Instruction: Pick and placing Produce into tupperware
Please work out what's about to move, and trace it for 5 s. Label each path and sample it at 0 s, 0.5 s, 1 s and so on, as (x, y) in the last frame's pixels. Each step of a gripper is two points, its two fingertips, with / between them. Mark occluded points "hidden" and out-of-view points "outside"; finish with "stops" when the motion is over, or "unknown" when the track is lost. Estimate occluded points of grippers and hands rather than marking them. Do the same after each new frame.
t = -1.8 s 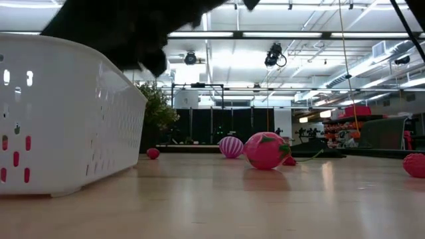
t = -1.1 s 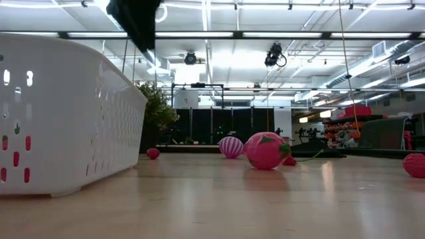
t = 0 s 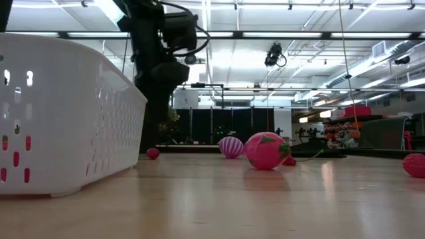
purple striped onion: (231, 147) (231, 147) (231, 147) (231, 147) (231, 147) (231, 147) (231, 147) (231, 147) (233, 148) (244, 148) (254, 147)
robot's left gripper: (156, 125)/(164, 124) (148, 145)/(156, 145) (148, 158)/(155, 160) (169, 122)/(170, 122) (89, 62)/(89, 60) (54, 129)/(47, 128) (78, 58)/(67, 37) (131, 8)/(131, 4) outside outside outside
robot's right gripper: outside outside outside outside outside outside (268, 84)/(274, 81) (235, 113)/(244, 116) (212, 141)/(224, 138) (220, 156)/(232, 150) (233, 136)/(244, 131)

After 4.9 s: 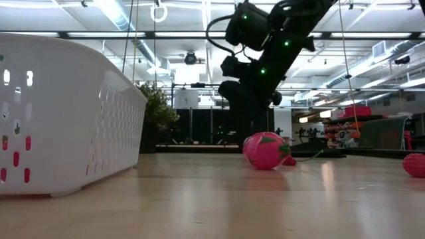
purple striped onion: (254, 147) hidden hidden hidden (236, 105) (160, 91) (52, 158) hidden hidden hidden hidden
robot's right gripper: (227, 131)/(239, 128) (248, 148)/(259, 141) (261, 162)/(273, 155) (260, 160)/(270, 155) (214, 110)/(226, 117) outside/(146, 15) (116, 9)/(131, 26) outside outside outside outside

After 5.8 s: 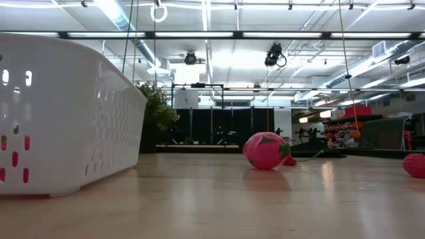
purple striped onion: hidden hidden hidden hidden hidden (157, 159) (209, 156) (205, 155) (196, 154) (189, 152) (198, 152)
white plastic basket: (66, 114) (66, 114) (66, 114) (66, 114) (68, 115) (71, 120) stops
robot's left gripper: outside outside outside outside outside (143, 139)/(142, 155) outside outside outside stops
robot's right gripper: outside outside outside outside outside outside outside (207, 112)/(219, 117) (187, 158)/(208, 148) (168, 150)/(195, 145) (165, 146)/(191, 145)

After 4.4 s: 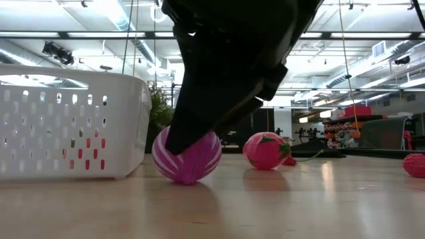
purple striped onion: (187, 152) (197, 152) (211, 152) (225, 143) (224, 122) (164, 15) (98, 43) hidden hidden hidden (64, 147)
robot's right gripper: (170, 150)/(196, 145) (164, 146)/(191, 143) (191, 174)/(210, 164) (198, 186)/(215, 175) (188, 149)/(206, 148) (124, 15)/(148, 38) (53, 23)/(80, 53) (50, 84)/(78, 100) (49, 111)/(77, 121) outside outside

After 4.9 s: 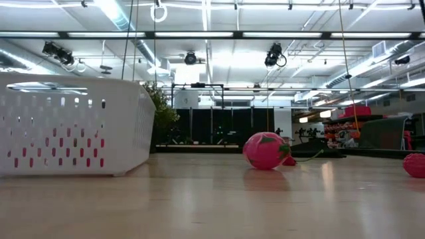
pink dragon fruit: (266, 151) (266, 151) (266, 151) (266, 151) (263, 151) (261, 151) (267, 152) (255, 135) (227, 105) (183, 63) (134, 19)
robot's right gripper: outside (269, 78)/(279, 84) (254, 127)/(271, 128) (252, 127)/(270, 130) (248, 148)/(267, 148) (246, 151)/(265, 151) (247, 156)/(266, 155) (247, 157)/(267, 157) (226, 142)/(246, 147) (155, 45)/(177, 61) outside/(132, 30)

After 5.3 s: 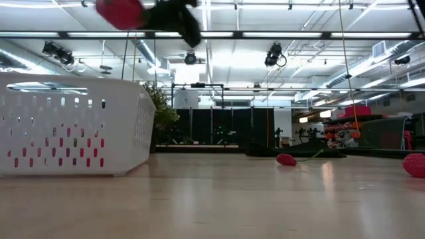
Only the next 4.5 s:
pink dragon fruit: (121, 9) (97, 81) (100, 102) (103, 123) (104, 131) (105, 140) (106, 145) stops
robot's left gripper: outside outside outside outside outside outside outside outside (289, 74)/(296, 68) (314, 130)/(321, 130)
robot's right gripper: outside/(124, 25) (78, 71)/(101, 88) (90, 109)/(112, 122) (84, 106)/(106, 120) (98, 6)/(116, 37) outside outside outside outside outside

